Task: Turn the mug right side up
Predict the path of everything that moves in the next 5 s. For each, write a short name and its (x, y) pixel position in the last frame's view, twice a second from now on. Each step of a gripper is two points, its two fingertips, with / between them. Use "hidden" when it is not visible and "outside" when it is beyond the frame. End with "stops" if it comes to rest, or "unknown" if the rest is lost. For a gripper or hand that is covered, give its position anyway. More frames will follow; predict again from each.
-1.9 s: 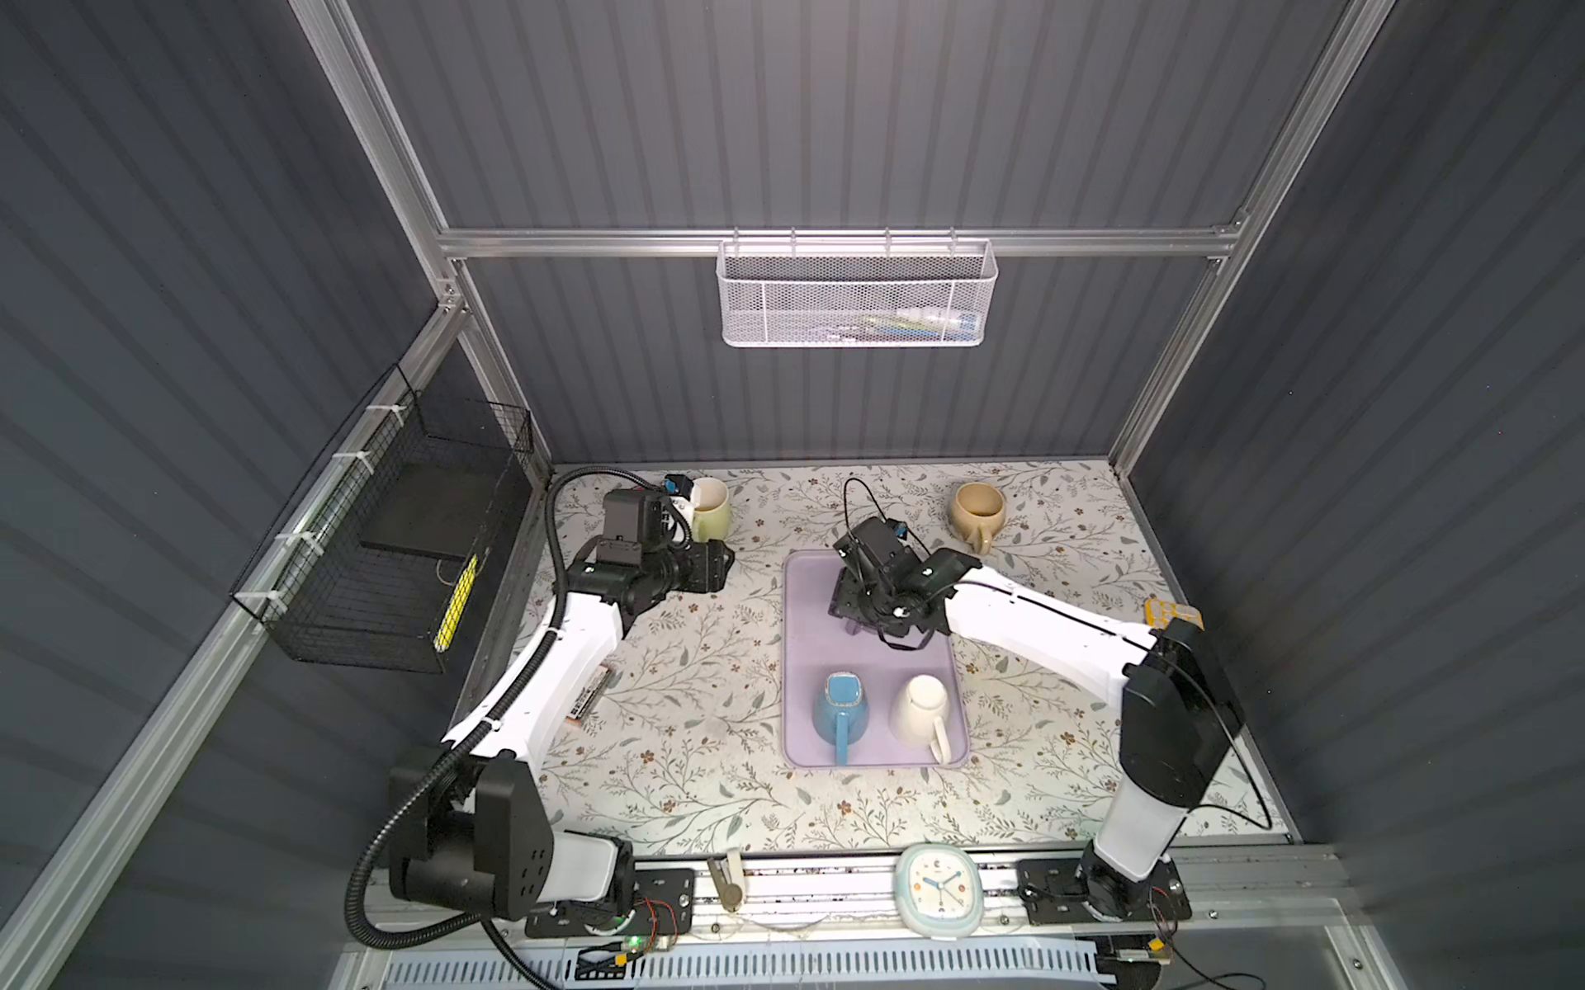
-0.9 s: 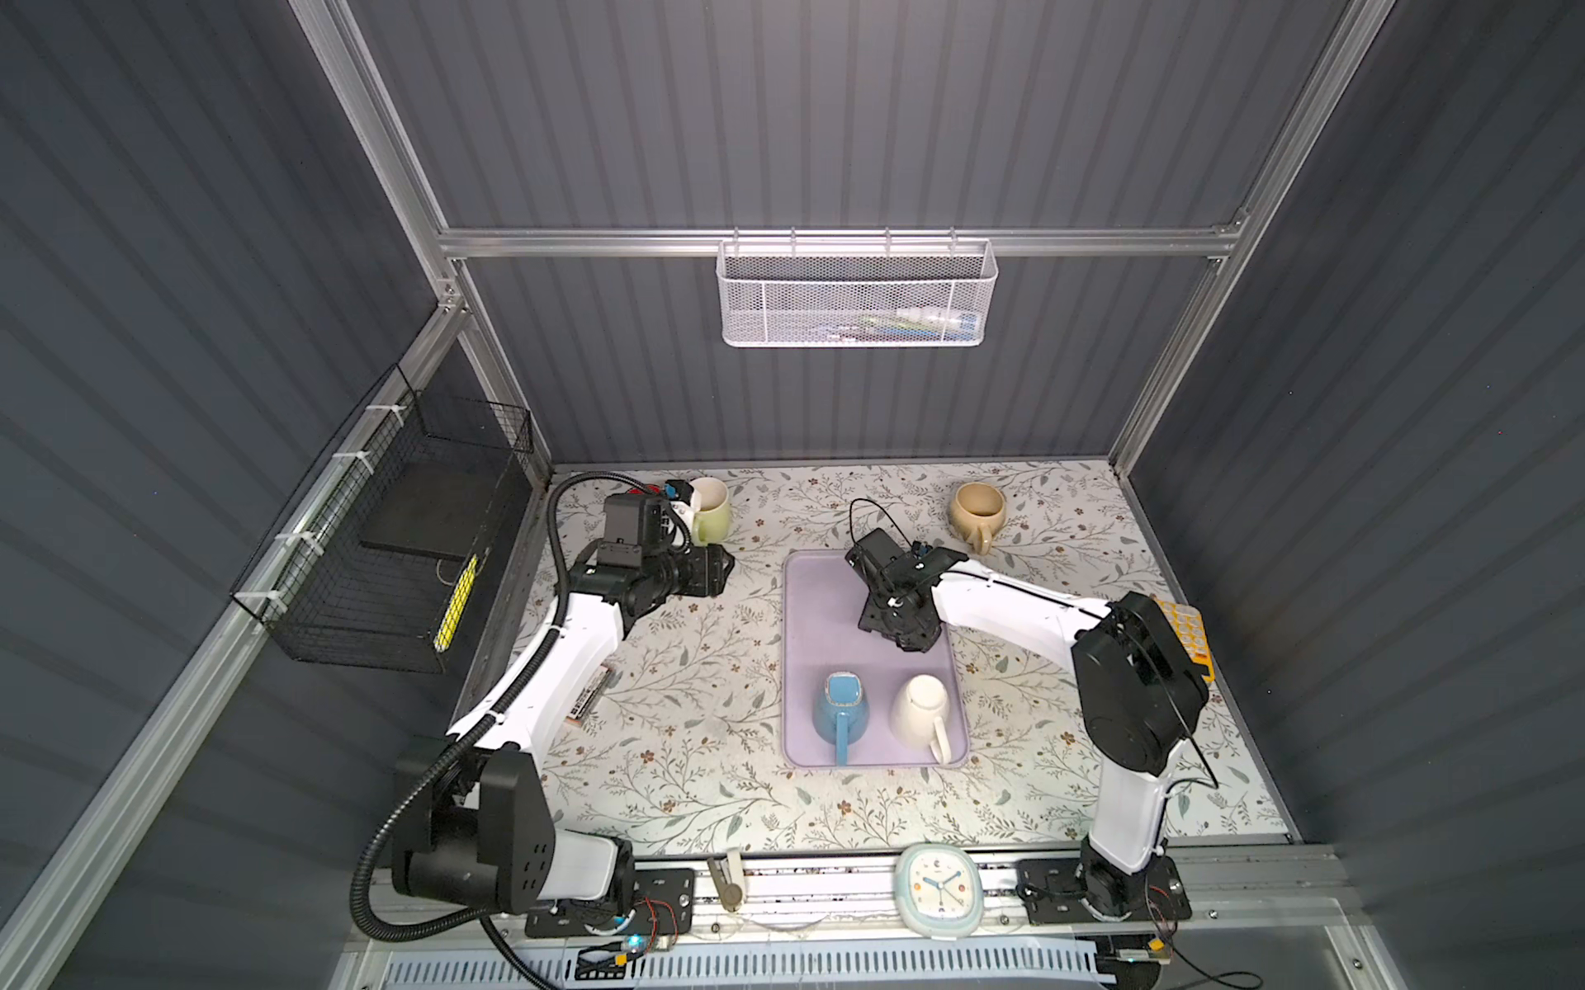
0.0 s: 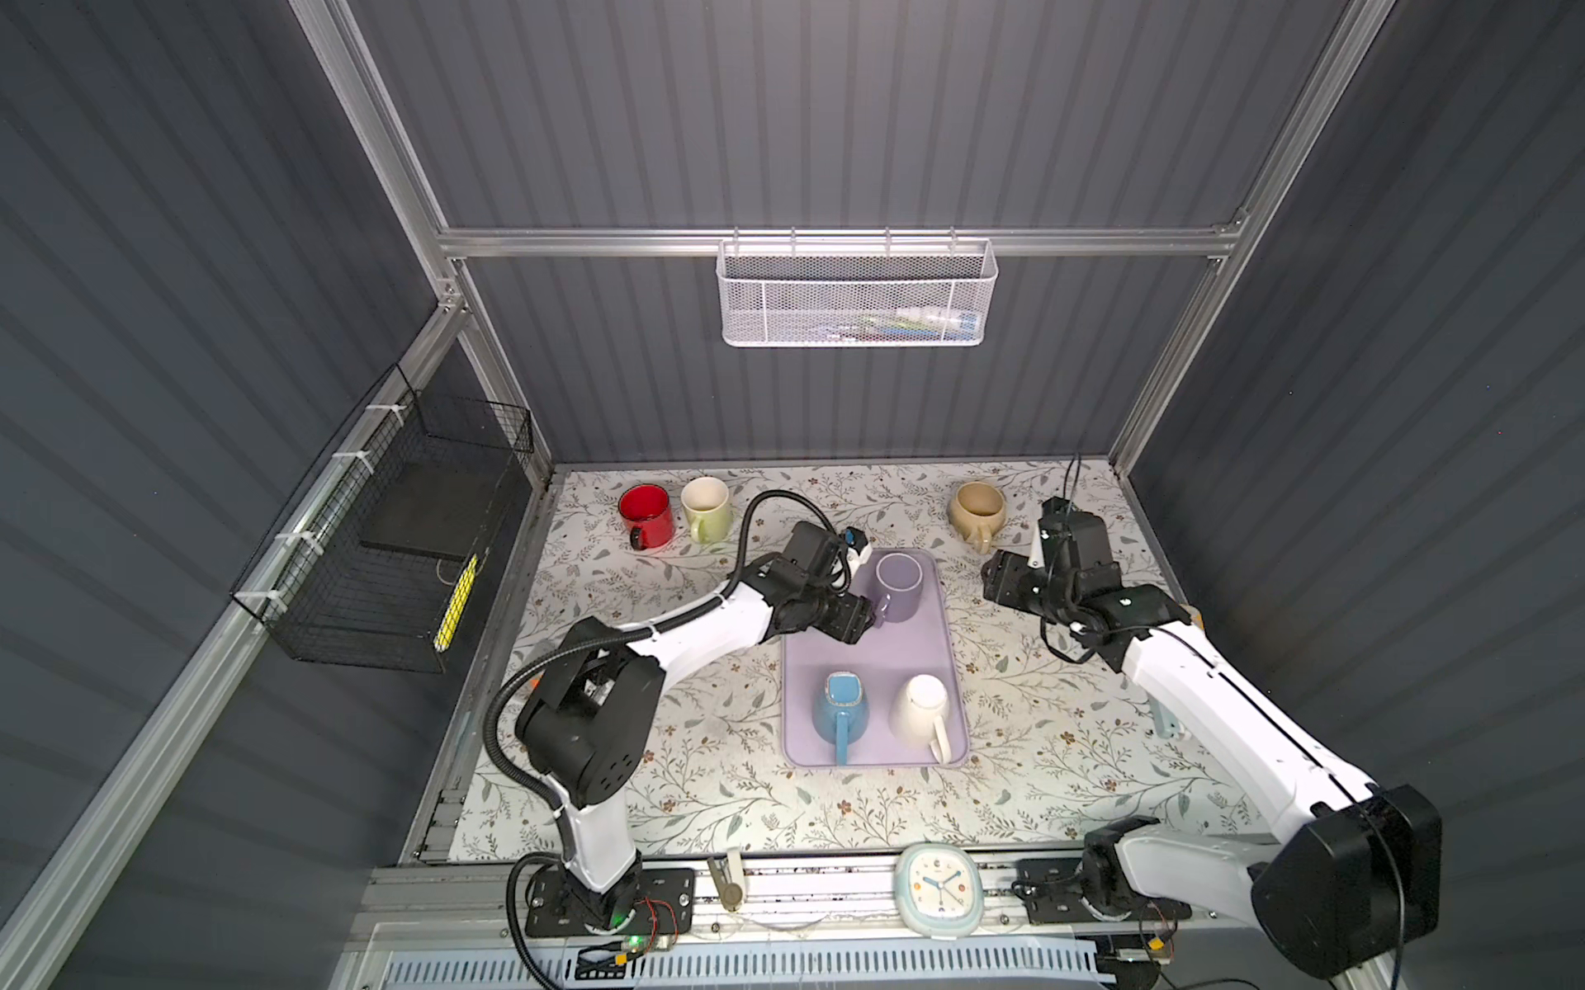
robot's left gripper: (845, 604)/(877, 620) (874, 601)/(903, 616) (882, 612)/(907, 625) (886, 614)/(898, 620) (890, 614)/(896, 618) (885, 613)/(893, 617) (875, 610)/(892, 620) (876, 619)/(888, 626) (878, 619)/(884, 623) (884, 620)/(890, 624) (890, 596)/(896, 599)
robot's right gripper: (985, 569)/(1022, 579) (1012, 579)/(1049, 591) (1022, 585)/(1059, 598) (1022, 587)/(1059, 601) (1023, 595)/(1059, 609) stops

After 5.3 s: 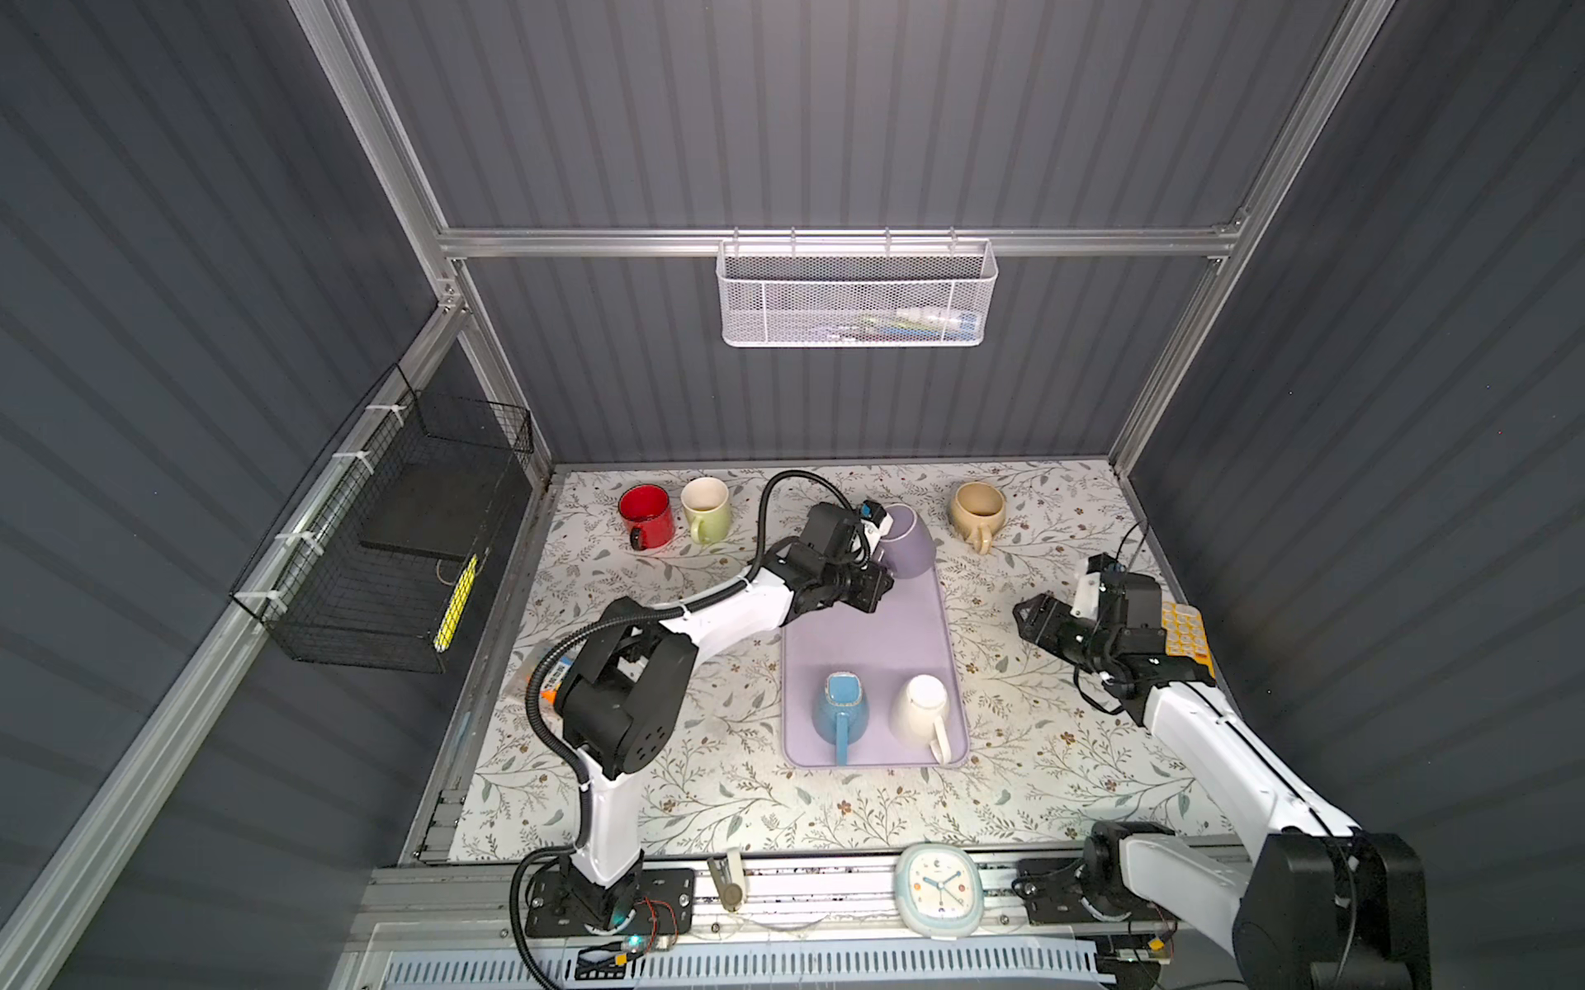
purple mug: (904, 542) (908, 531) (912, 519) (914, 511) (917, 507) (921, 502) (922, 503) (930, 504) (941, 502) (942, 508) (941, 522)
robot's left gripper: (888, 579)/(894, 581) (894, 565)/(899, 567) (904, 563)/(909, 564) (910, 555)/(914, 556) (918, 551)/(921, 551) (923, 554)/(926, 555) (926, 556)/(929, 557) (939, 557)/(942, 558) (947, 555)/(950, 555) (947, 555)/(954, 555) (929, 558)/(947, 560)
robot's right gripper: (1017, 609)/(1048, 625) (993, 573)/(1016, 581) (959, 567)/(975, 567) (944, 563)/(958, 561) (922, 550)/(934, 546) (916, 534)/(927, 529) (919, 531)/(932, 525) (917, 522)/(925, 516) (921, 515)/(924, 511) (922, 510)/(923, 509) (922, 524)/(924, 524)

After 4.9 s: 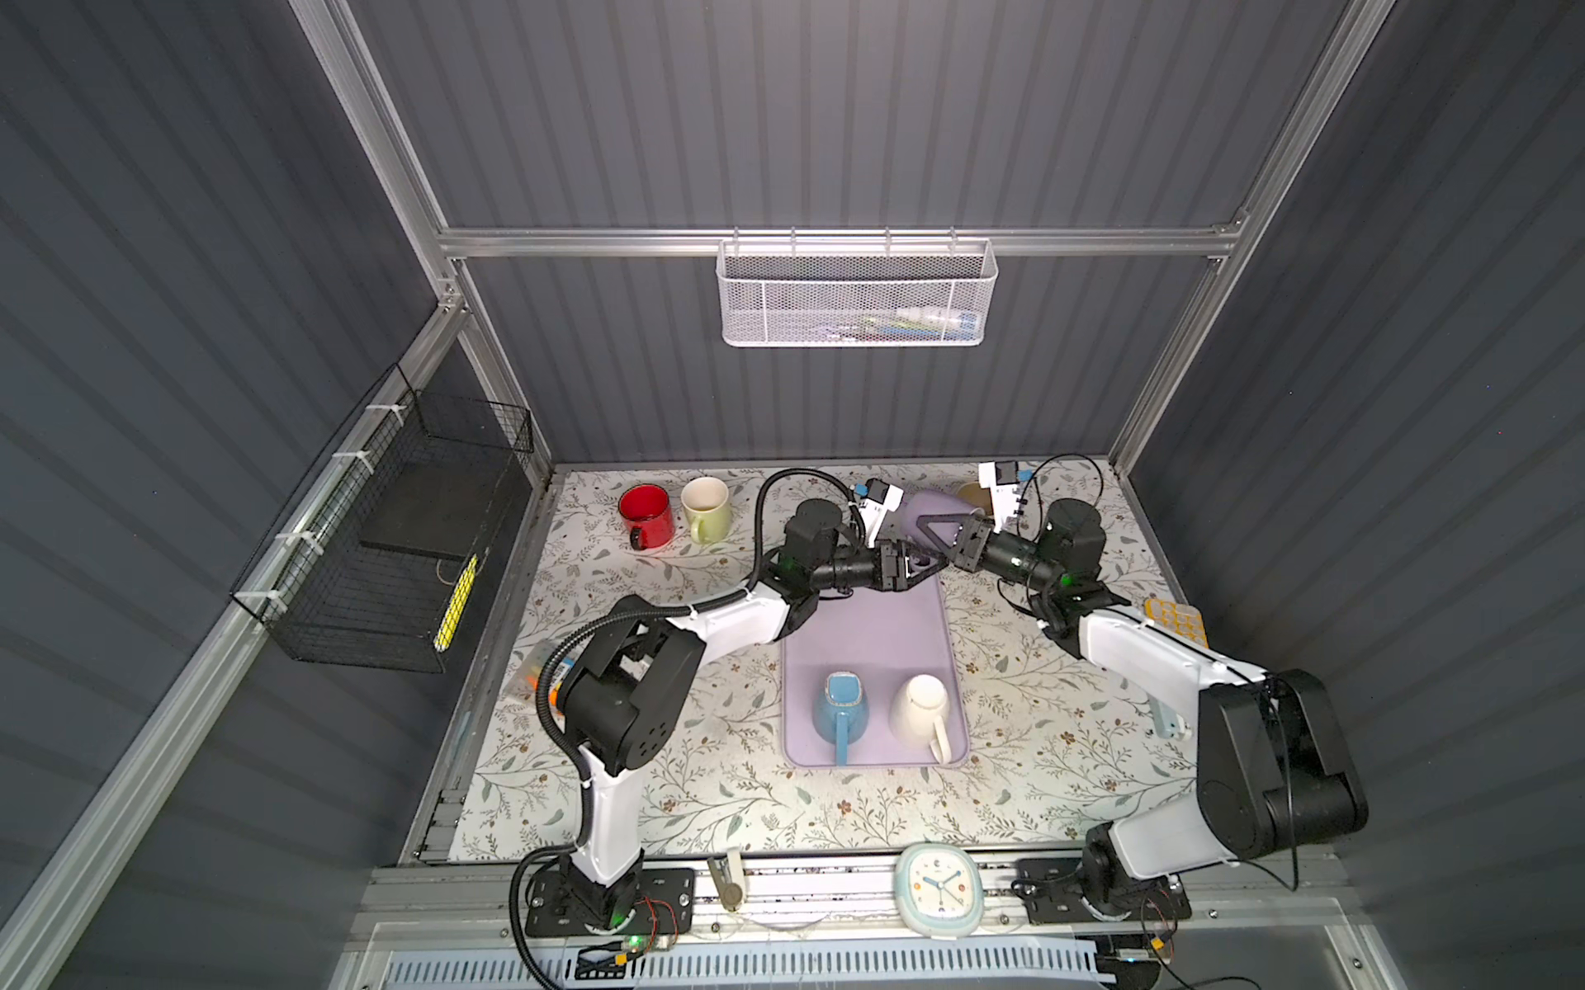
purple mug: (939, 520) (951, 530) (971, 532) (1003, 532) (1034, 532) (1059, 530) (1053, 521) (1046, 516) (1037, 520) stops
robot's left gripper: (934, 557)/(951, 559) (916, 554)/(938, 557) (862, 545)/(894, 554) (801, 552)/(837, 566) (770, 561)/(806, 576) (765, 568)/(802, 580) (753, 580)/(791, 590) (751, 594)/(789, 602) stops
robot's right gripper: (920, 521)/(921, 521) (933, 530)/(935, 530) (954, 525)/(957, 525) (987, 552)/(991, 552) (1024, 544)/(1028, 544) (1041, 529)/(1044, 529) (1033, 520)/(1037, 519) (1025, 514)/(1028, 513) (1015, 521)/(1018, 520) stops

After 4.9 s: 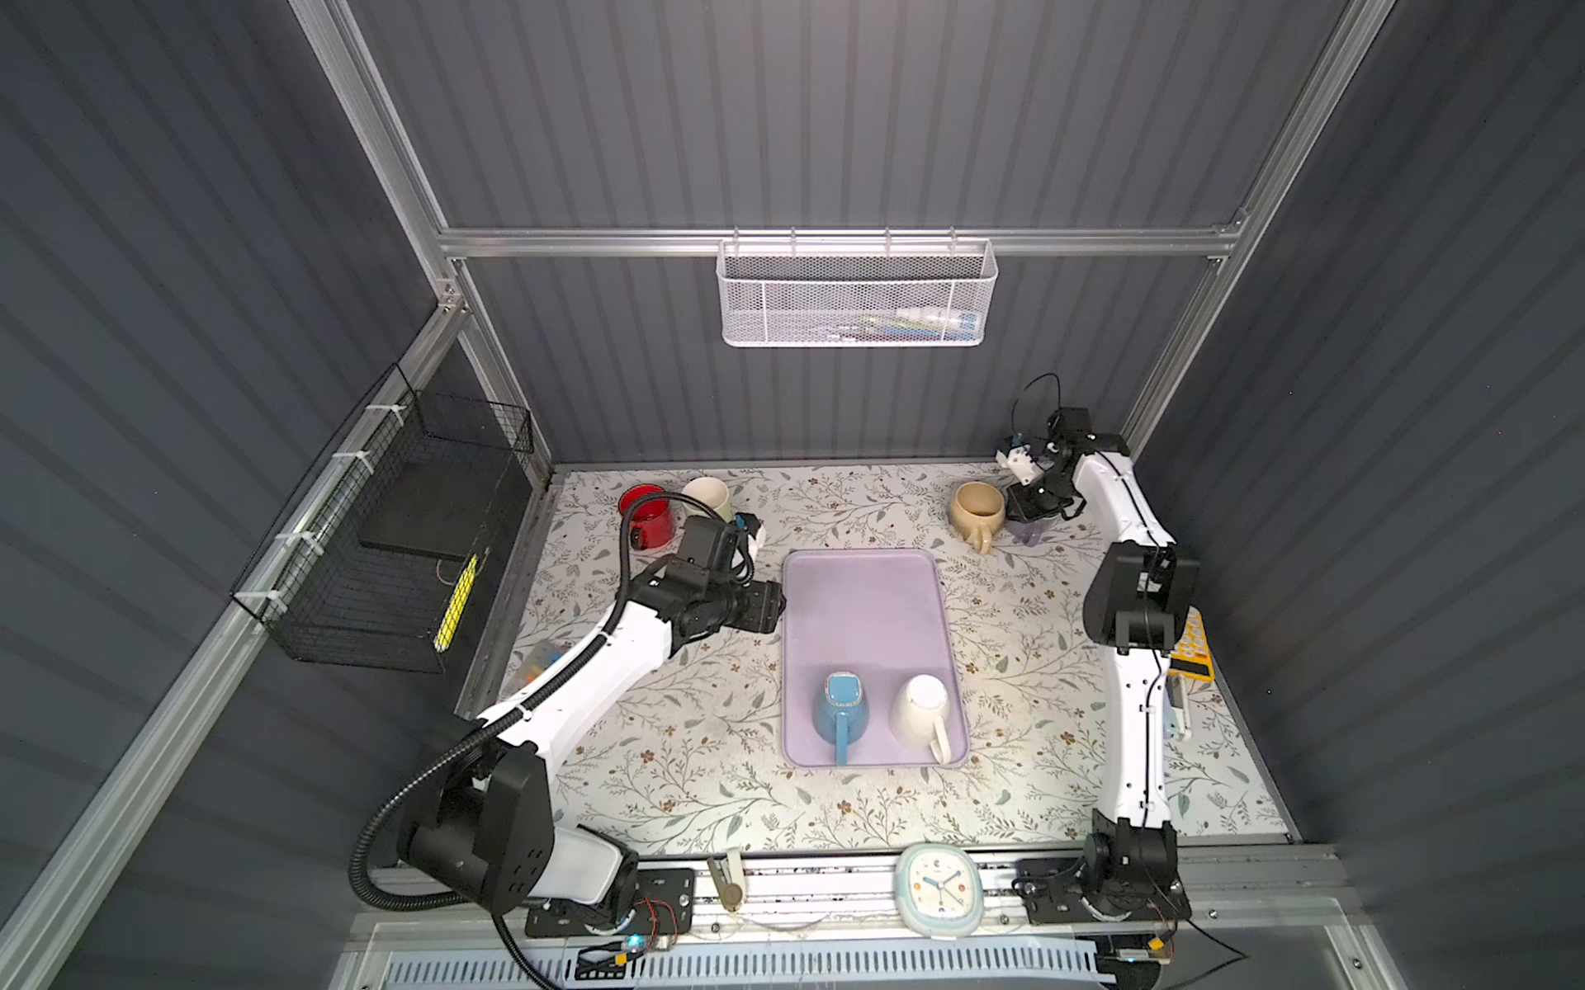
blue mug: (842, 710) (842, 710) (842, 710) (842, 710) (842, 710) (842, 710) (842, 710) (842, 708) (844, 700) (842, 676) (844, 668)
robot's left gripper: (749, 597)/(787, 605) (748, 598)/(787, 606) (740, 604)/(779, 612) (742, 627)/(780, 636) (769, 652)/(807, 667) (770, 688)/(811, 703) (803, 735)/(844, 758) (820, 729)/(860, 746) (823, 721)/(858, 735) (825, 693)/(849, 702) (828, 691)/(859, 704)
robot's right gripper: (1007, 516)/(1015, 513) (1008, 510)/(1022, 505) (1018, 473)/(1037, 465) (981, 508)/(1006, 499) (981, 518)/(1013, 513) (956, 516)/(985, 512) (951, 517)/(980, 513) (953, 519)/(982, 515) (956, 523)/(986, 520) stops

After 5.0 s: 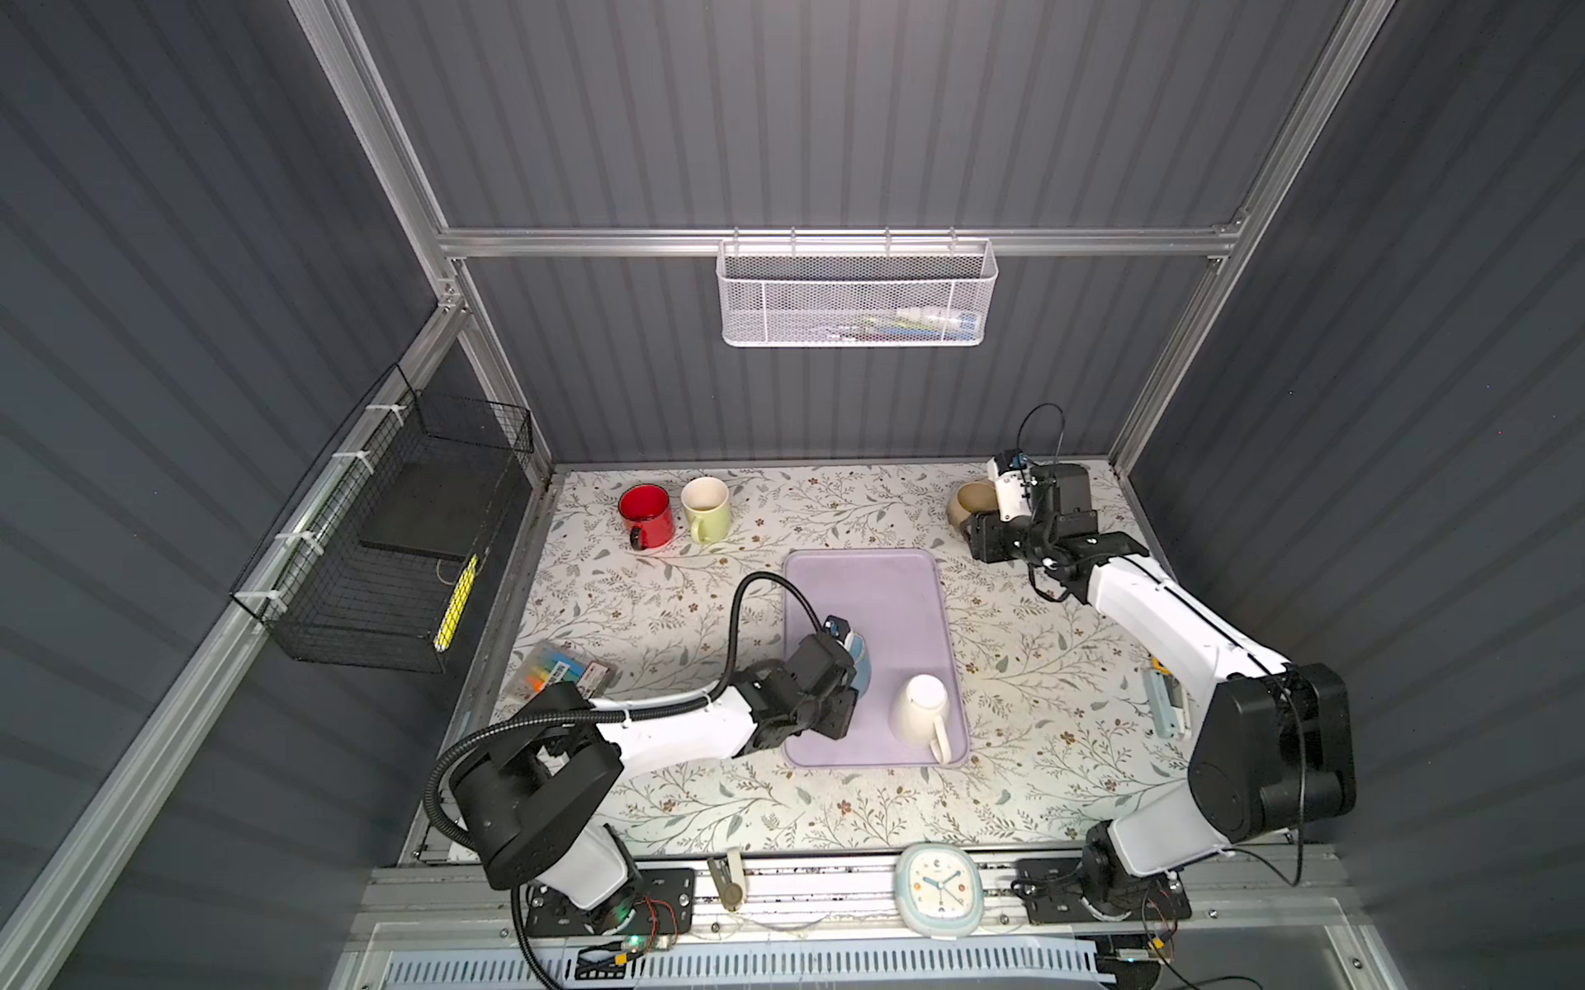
blue mug: (844, 668) (844, 667) (844, 666) (845, 660) (847, 644) (848, 628) (858, 599) (862, 564) (864, 537) stops
robot's left gripper: (828, 691)/(859, 704) (831, 697)/(857, 708) (833, 699)/(848, 706) (833, 697)/(843, 701) (833, 695)/(841, 698) (837, 674)/(844, 677) (848, 627)/(856, 630) (855, 598)/(861, 600) (859, 572)/(865, 574) (863, 564)/(868, 565) (866, 561)/(871, 561)
robot's right gripper: (963, 527)/(994, 522) (964, 526)/(995, 521) (964, 528)/(995, 523) (965, 532)/(997, 528) (968, 534)/(999, 530) (972, 538)/(1004, 534) (979, 545)/(1008, 544) (956, 553)/(975, 552) (941, 563)/(954, 560) (931, 566)/(941, 562) (910, 557)/(916, 551)

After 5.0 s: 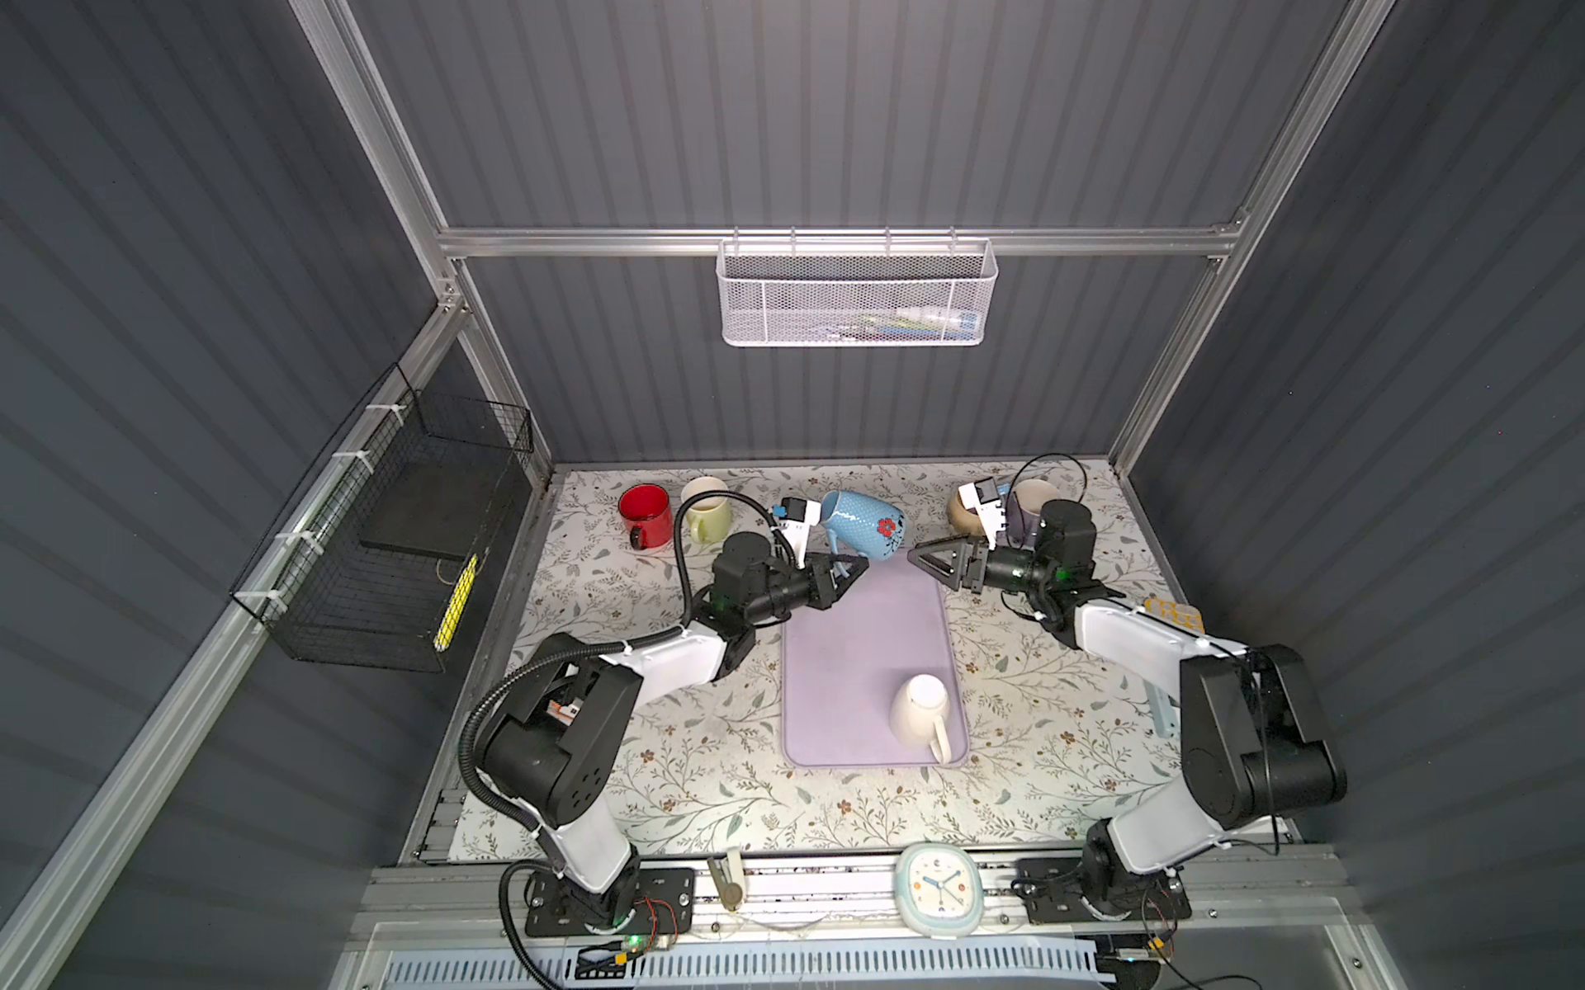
blue mug: (862, 525) (862, 525) (862, 522) (862, 522) (862, 524) (862, 528) (864, 535) (872, 551) (896, 558) (926, 579) (968, 592)
robot's left gripper: (866, 561)/(871, 561) (870, 562)/(874, 562) (872, 561)/(875, 561) (873, 557)/(877, 557) (874, 561)/(881, 561) (871, 564)/(883, 564) (863, 569)/(883, 570) (854, 580)/(878, 581) (843, 579)/(871, 584) (821, 560)/(854, 571) (801, 552)/(837, 569)
robot's right gripper: (910, 557)/(916, 551) (890, 542)/(892, 536) (879, 536)/(878, 531) (874, 528)/(873, 527) (871, 528)/(870, 527) (870, 528)/(870, 529) (872, 535)/(872, 535) (876, 550)/(877, 551) (897, 550)/(899, 551) (921, 570)/(923, 571) (957, 575)/(960, 575)

